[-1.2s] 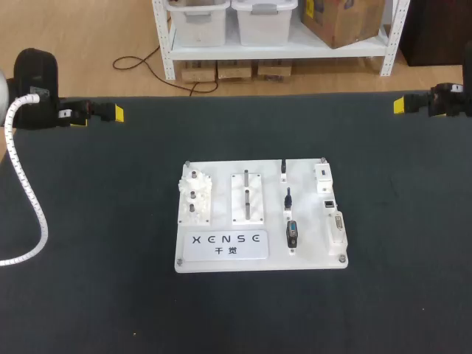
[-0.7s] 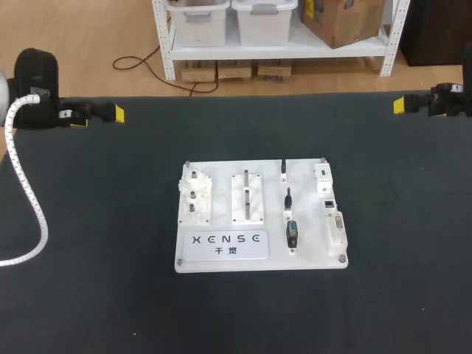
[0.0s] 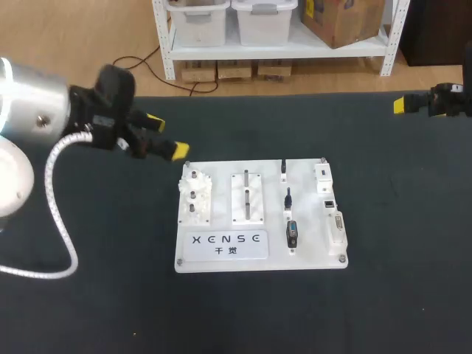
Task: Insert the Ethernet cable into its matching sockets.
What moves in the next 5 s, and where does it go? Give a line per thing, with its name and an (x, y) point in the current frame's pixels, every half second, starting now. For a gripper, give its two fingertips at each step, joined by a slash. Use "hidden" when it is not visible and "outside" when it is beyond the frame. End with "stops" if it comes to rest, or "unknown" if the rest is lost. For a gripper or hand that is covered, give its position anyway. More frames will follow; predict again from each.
black Ethernet cable plug: (288, 200) (288, 200) (288, 200) (288, 200) (288, 200) (288, 200) (288, 200) (288, 200) (288, 199) (299, 189) (312, 184)
robot's left gripper: (162, 127)/(184, 151) (199, 143)/(204, 183) (202, 161)/(202, 200) (205, 171)/(206, 207) stops
robot's right gripper: (397, 109)/(429, 112) (397, 109)/(429, 112) (397, 109)/(429, 112) (397, 109)/(429, 112) (360, 113)/(393, 111) (304, 150)/(345, 149) (280, 188)/(325, 183) (271, 200)/(313, 194) (284, 201)/(294, 199) (291, 190)/(297, 189) (325, 187)/(331, 186)

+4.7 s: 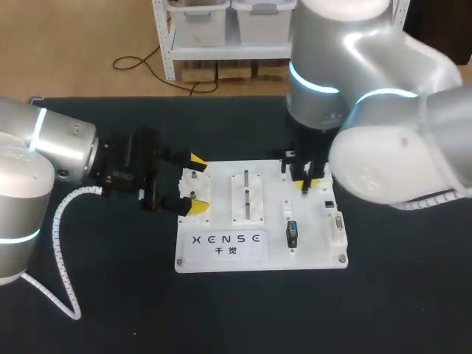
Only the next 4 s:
black Ethernet cable plug: (307, 183) (316, 185) (325, 188) (331, 190) (331, 191) (331, 191) (331, 192) stops
robot's right gripper: (304, 185)/(310, 185) (331, 190)/(337, 189) (331, 190)/(337, 189) (327, 190)/(334, 189) (328, 192)/(334, 191) (328, 192)/(334, 191) (327, 193)/(334, 192) (329, 195)/(335, 194) (328, 197)/(334, 196)

